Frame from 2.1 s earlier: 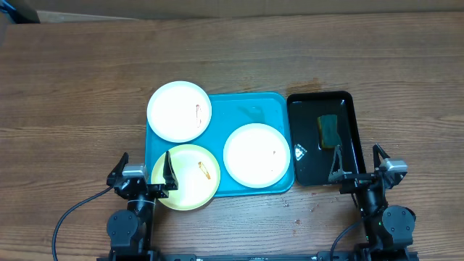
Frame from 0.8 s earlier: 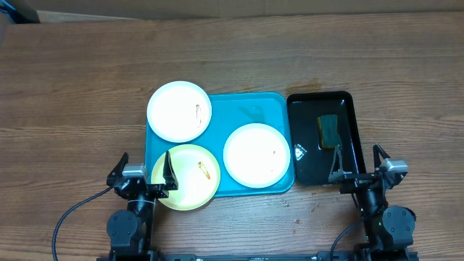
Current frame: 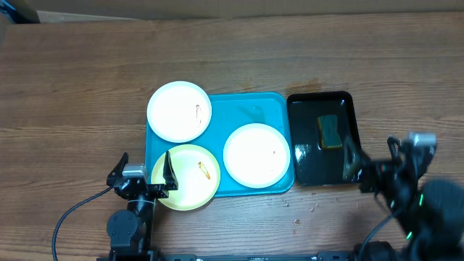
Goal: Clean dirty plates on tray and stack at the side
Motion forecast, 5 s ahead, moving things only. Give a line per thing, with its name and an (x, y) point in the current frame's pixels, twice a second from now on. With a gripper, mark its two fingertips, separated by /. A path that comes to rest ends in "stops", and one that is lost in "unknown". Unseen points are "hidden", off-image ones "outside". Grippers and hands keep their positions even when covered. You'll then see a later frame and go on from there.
robot's left gripper: (127, 154)/(165, 152) (127, 154)/(165, 152) (127, 154)/(165, 152) (127, 154)/(165, 152) (127, 154)/(165, 152) (127, 154)/(166, 152) (127, 153)/(165, 152) (122, 150)/(164, 148) (148, 132)/(186, 124) (207, 135)/(229, 135) (222, 153)/(232, 155)
robot's right gripper: (346, 141)/(386, 139) (326, 111)/(355, 114) (317, 127)/(344, 131) (328, 139)/(329, 140) (318, 132)/(338, 134) (317, 131)/(337, 133) (314, 132)/(340, 134) (311, 130)/(339, 133) (322, 140)/(329, 141) (318, 136)/(336, 139) (318, 133)/(335, 136)

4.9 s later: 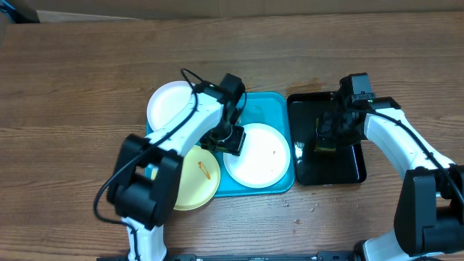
white plate: (257, 155) (255, 154) (246, 141) (246, 141) (246, 141) (246, 141) (246, 141) (248, 140) stops
green and yellow sponge: (326, 134) (325, 134) (325, 134) (328, 141) (329, 140) (328, 141) (333, 130) (322, 125) (308, 120) (284, 122) (269, 124)
robot's left gripper: (218, 150)/(238, 154) (223, 148)/(226, 148) (212, 145)/(220, 144) (208, 145)/(226, 144) (208, 145)/(226, 144) (210, 145)/(225, 144) (211, 143)/(225, 142) (222, 141)/(222, 141) (223, 140)/(223, 140) (221, 138)/(221, 138) (219, 137)/(220, 137)
robot's right gripper: (318, 133)/(335, 136) (319, 135)/(338, 139) (317, 137)/(337, 140) (321, 148)/(336, 151) (319, 132)/(338, 135) (322, 143)/(341, 146) (333, 137)/(333, 137) (334, 137)/(335, 137) (329, 133)/(329, 133) (288, 130)/(288, 130) (273, 127)/(273, 127)

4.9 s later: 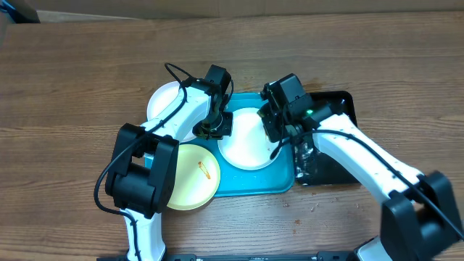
green and yellow sponge: (269, 123) (268, 129) (268, 129) (268, 132) (268, 137) (267, 138) (263, 138) (260, 137) (265, 138) (255, 141) (244, 130)
robot's right gripper: (274, 125)/(274, 125) (261, 134)/(278, 125) (264, 130)/(277, 124) (271, 129)/(271, 129) (270, 139)/(270, 139) (269, 140)/(269, 140) (267, 140)/(267, 140) (258, 136)/(258, 136) (267, 139)/(267, 139) (255, 142)/(255, 142) (244, 125)/(244, 125)

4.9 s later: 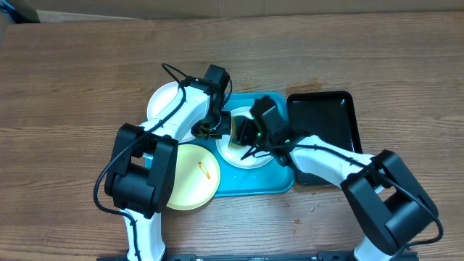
white plate: (248, 138) (248, 137) (245, 128) (245, 104) (267, 84) (299, 77) (312, 81) (340, 94) (329, 94) (271, 62) (124, 80)
green and yellow sponge: (239, 132) (272, 119) (310, 127) (335, 150) (334, 163) stops
robot's left gripper: (218, 137)/(218, 137) (218, 137)/(218, 137) (213, 124)/(213, 124) (209, 105)/(209, 105) (232, 80)/(232, 80) (260, 69)/(260, 70) (282, 65)/(282, 65) (316, 80)/(316, 80) (307, 84)/(307, 84) (235, 57)/(235, 57) (92, 104)/(92, 104)
robot's right gripper: (241, 129)/(241, 129) (262, 111)/(262, 111) (315, 128)/(315, 128) (340, 146)/(340, 146) (334, 164)/(334, 164) (335, 131)/(361, 143) (393, 113)/(418, 140) stops

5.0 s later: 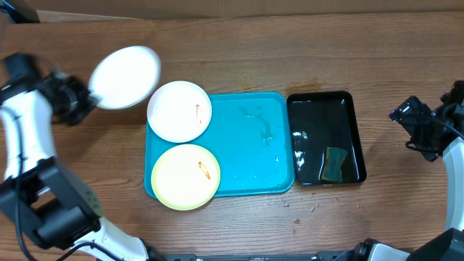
white plate: (125, 78) (110, 111) (104, 124) stops
yellow-green plate: (186, 177) (186, 177) (186, 177) (186, 177) (186, 177) (186, 177) (186, 177) (186, 177) (186, 177) (188, 176) (195, 173)
robot's left gripper: (99, 100)/(99, 100) (74, 138)/(75, 138) (81, 150)/(95, 128) (132, 137)/(147, 126) (160, 154)/(182, 148) (148, 192)/(169, 182) (165, 194)/(182, 184) (189, 192)/(206, 185) (146, 186)/(166, 177) (155, 191)/(173, 182) (155, 190)/(175, 182)

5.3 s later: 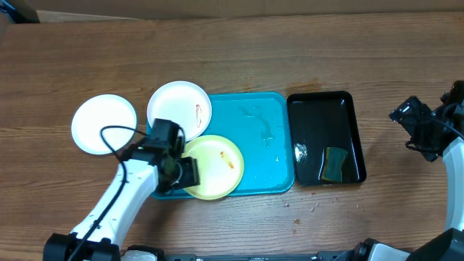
yellow-green plate: (210, 167) (220, 159) (220, 159) (221, 159) (222, 159) (225, 158) (228, 157) stops
robot's left gripper: (178, 183)/(198, 178) (187, 187)/(209, 182) (183, 173)/(198, 169) (183, 175)/(197, 171) (187, 168)/(196, 166) (191, 165)/(200, 164) (195, 166)/(205, 165) (194, 164)/(207, 164) stops
robot's right gripper: (393, 113)/(419, 141) (393, 113)/(419, 140) (393, 113)/(419, 140) (393, 113)/(419, 141) (394, 113)/(419, 140) (383, 104)/(407, 121) (334, 131)/(363, 134) (323, 154)/(350, 159) (323, 155)/(345, 160) (322, 152)/(340, 155) (322, 165)/(347, 170)

